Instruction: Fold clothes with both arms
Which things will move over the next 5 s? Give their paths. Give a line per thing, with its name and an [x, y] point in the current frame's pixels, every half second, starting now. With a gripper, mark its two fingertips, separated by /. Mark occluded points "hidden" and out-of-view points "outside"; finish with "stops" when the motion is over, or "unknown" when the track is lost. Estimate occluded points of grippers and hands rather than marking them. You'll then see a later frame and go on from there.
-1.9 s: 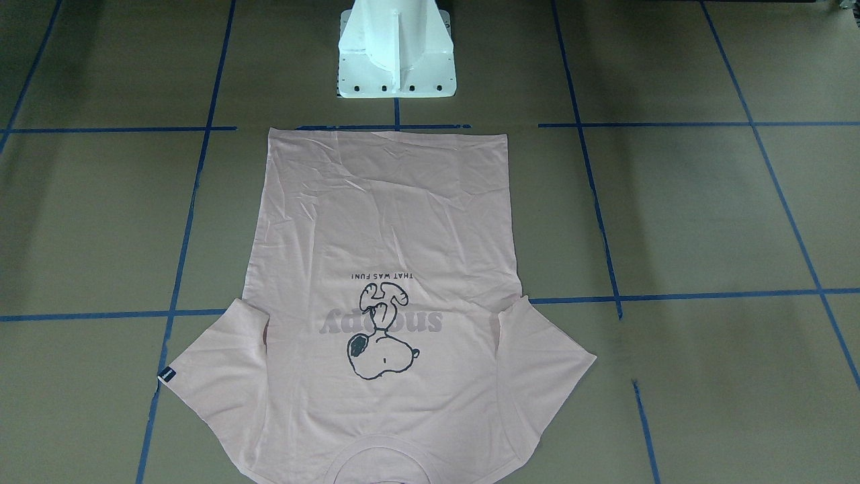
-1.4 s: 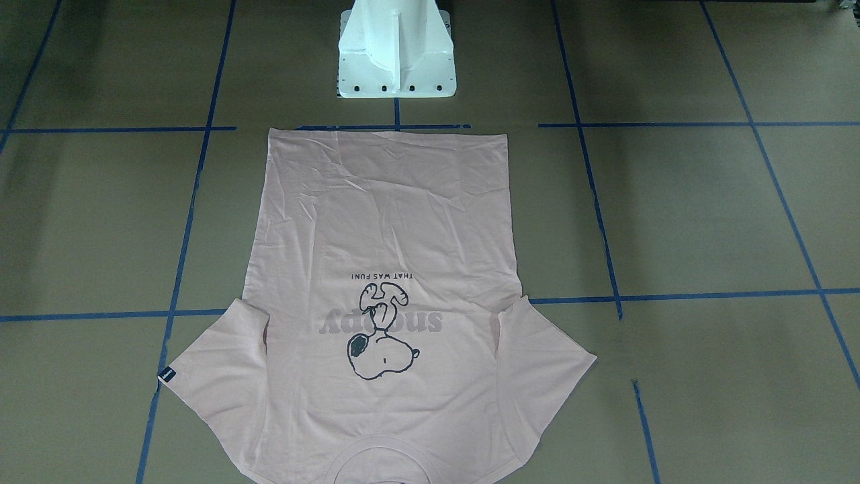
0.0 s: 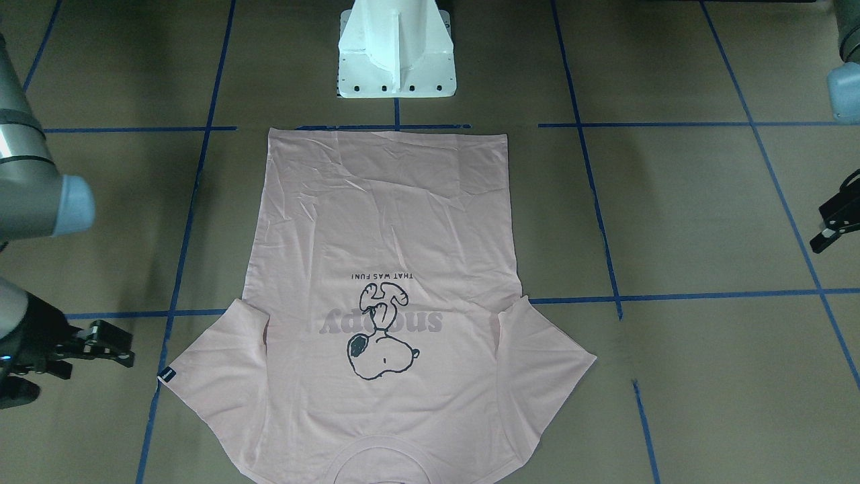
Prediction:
robot's left gripper: outside/[817, 250] [848, 273]/[788, 252] [846, 271]/[786, 250] [845, 269]/[786, 248] [845, 267]/[785, 245] [846, 263]/[785, 241] [847, 263]/[787, 240] [850, 262]/[790, 240] [852, 264]/[790, 241] [851, 265]/[789, 242] [792, 273]/[736, 260]
robot's right gripper: [128, 362]/[70, 374] [190, 361]/[135, 372] [193, 367]/[139, 376] [191, 371]/[140, 379] [180, 375]/[157, 378] [180, 381]/[178, 381] [227, 371]/[226, 372] [297, 375]/[296, 376] [328, 391]/[322, 393] [362, 376]/[321, 387] [351, 349]/[294, 358]

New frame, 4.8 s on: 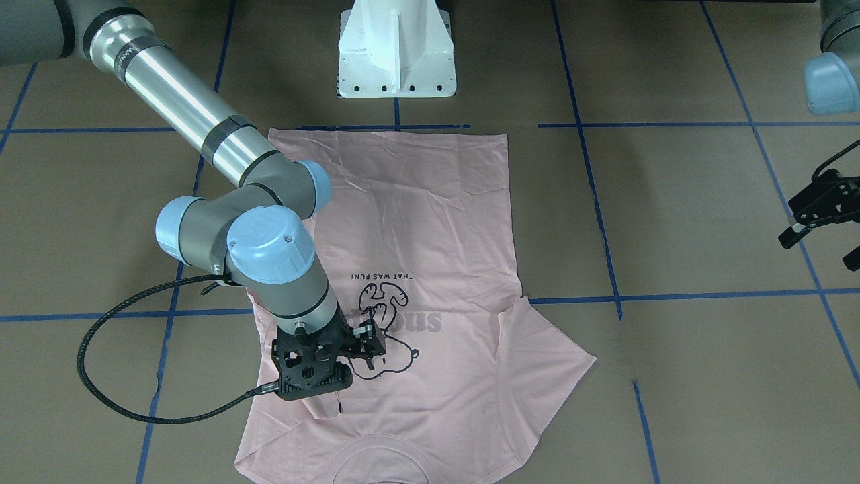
robot's left gripper: [843, 266]/[783, 246] [697, 283]/[645, 279] [637, 337]/[590, 342] [615, 356]/[569, 362] [606, 360]/[571, 365] [590, 365]/[582, 365] [564, 363]/[563, 363] [466, 371]/[465, 371] [445, 372]/[444, 372] [441, 357]/[410, 364] [468, 285]/[417, 291]
robot's right gripper: [370, 365]/[315, 377] [296, 320]/[236, 322] [205, 277]/[145, 282] [176, 267]/[117, 275] [177, 268]/[118, 275] [177, 268]/[118, 275] [177, 268]/[118, 275] [173, 269]/[115, 275] [174, 268]/[115, 275] [172, 267]/[114, 273] [177, 235]/[122, 240]

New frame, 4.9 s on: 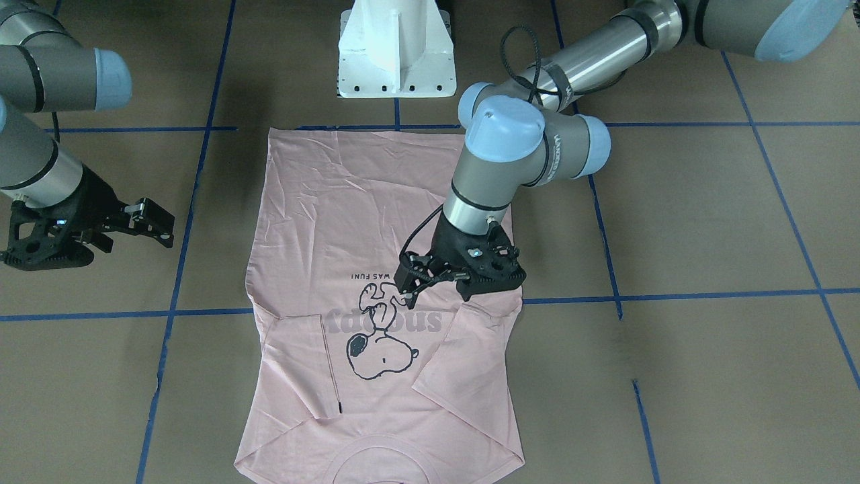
robot's left gripper: [462, 299]/[411, 305] [507, 215]/[458, 216] [512, 198]/[465, 197] [512, 197]/[465, 196] [511, 196]/[464, 196] [509, 195]/[462, 194] [507, 195]/[460, 194] [508, 196]/[460, 194] [504, 176]/[461, 180] [505, 133]/[468, 143] [512, 136]/[477, 149]
robot's right gripper: [171, 243]/[115, 248] [230, 191]/[183, 192] [285, 147]/[243, 146] [292, 137]/[251, 135] [292, 136]/[252, 133] [291, 135]/[255, 133] [285, 136]/[262, 134] [274, 136]/[273, 136] stops

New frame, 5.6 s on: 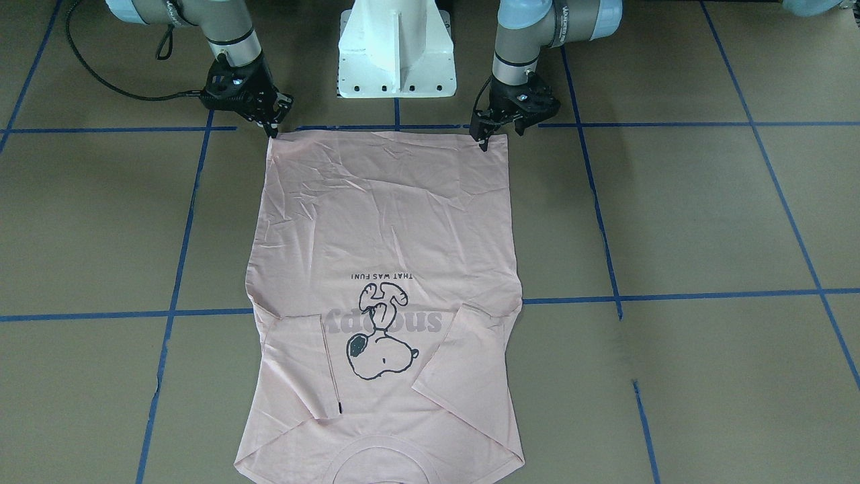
pink Snoopy T-shirt: [384, 316] [384, 316] [384, 316] [384, 315] [384, 306] [381, 254] [380, 212] [384, 204] [385, 226] [385, 249] [386, 264]
robot's left gripper: [517, 136]/[483, 150] [518, 133]/[485, 146] [509, 135]/[487, 145] [494, 139]/[494, 139] [484, 133]/[484, 133] [474, 97]/[474, 97] [478, 19]/[478, 19] [482, 32]/[481, 33] [500, 109]/[500, 109] [509, 206]/[508, 206] [532, 264]/[531, 264]
robot's right gripper: [275, 135]/[274, 135] [274, 136]/[273, 135] [273, 136]/[272, 136] [273, 137]/[272, 137] [269, 133]/[268, 133] [258, 96]/[257, 96] [263, 37]/[262, 37] [275, 56]/[275, 56] [267, 126]/[266, 126] [270, 221]/[269, 221] [250, 289]/[250, 289]

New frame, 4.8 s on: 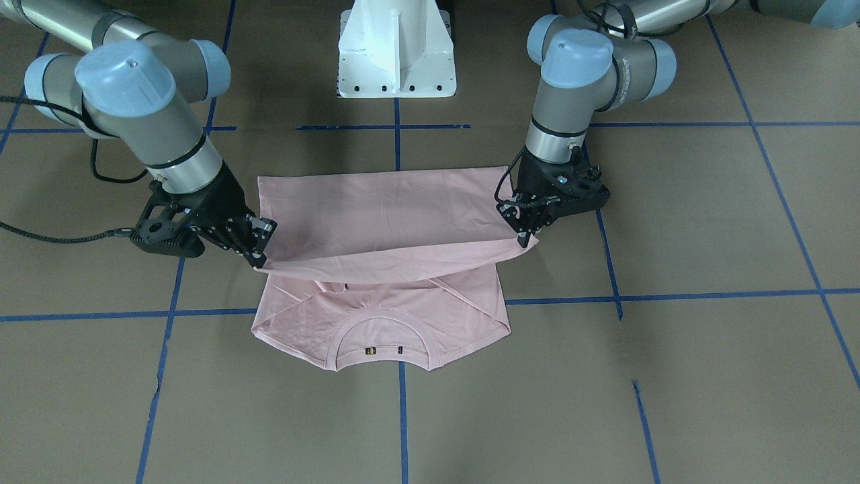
robot's left gripper: [525, 247]/[524, 247] [534, 275]/[533, 275] [525, 283]/[524, 283] [517, 285]/[517, 285] [523, 287]/[513, 290] [541, 278]/[498, 290] [522, 257]/[477, 268] [514, 247]/[469, 258] stops
robot's right gripper: [261, 265]/[260, 265] [239, 305]/[238, 305] [243, 316]/[242, 316] [249, 318]/[248, 318] [254, 316]/[243, 314] [268, 301]/[224, 295] [251, 248]/[209, 241] [276, 213]/[236, 205] [286, 194]/[248, 186] [277, 194]/[253, 189] [264, 191]/[261, 190]

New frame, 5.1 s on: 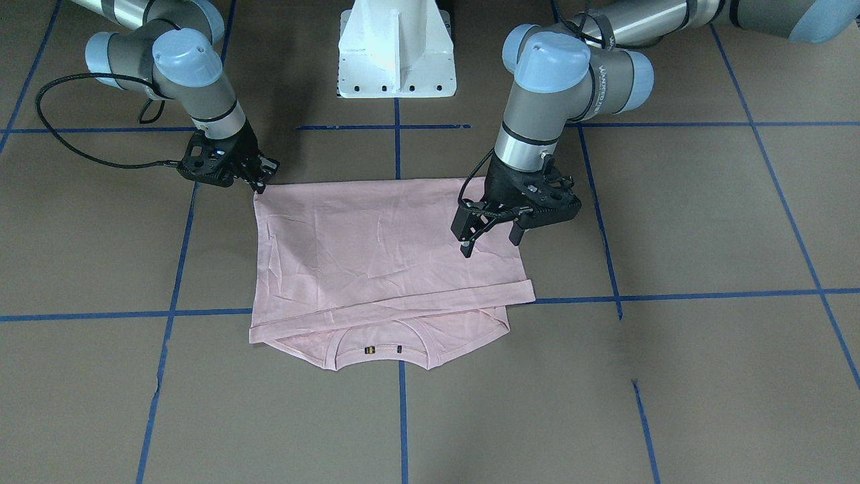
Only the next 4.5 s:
pink Snoopy T-shirt: [384, 268] [357, 234] [329, 200] [324, 194] [324, 194] [324, 194] [324, 194] [328, 196] [338, 202] [345, 206]
robot's left gripper: [511, 245]/[466, 255] [509, 242]/[464, 251] [503, 233]/[458, 241] [485, 194]/[444, 208] [476, 163]/[442, 183] [466, 151]/[436, 169] [465, 156]/[439, 172] [455, 168]/[452, 169] [462, 177]/[461, 177] [485, 230]/[484, 230]
robot's right gripper: [262, 190]/[261, 190] [241, 146]/[240, 145] [259, 87]/[254, 86] [281, 88]/[251, 85] [293, 103]/[255, 102] [290, 108]/[252, 108] [288, 109]/[250, 109] [286, 110]/[248, 110] [283, 113]/[245, 112] [277, 123]/[240, 121]

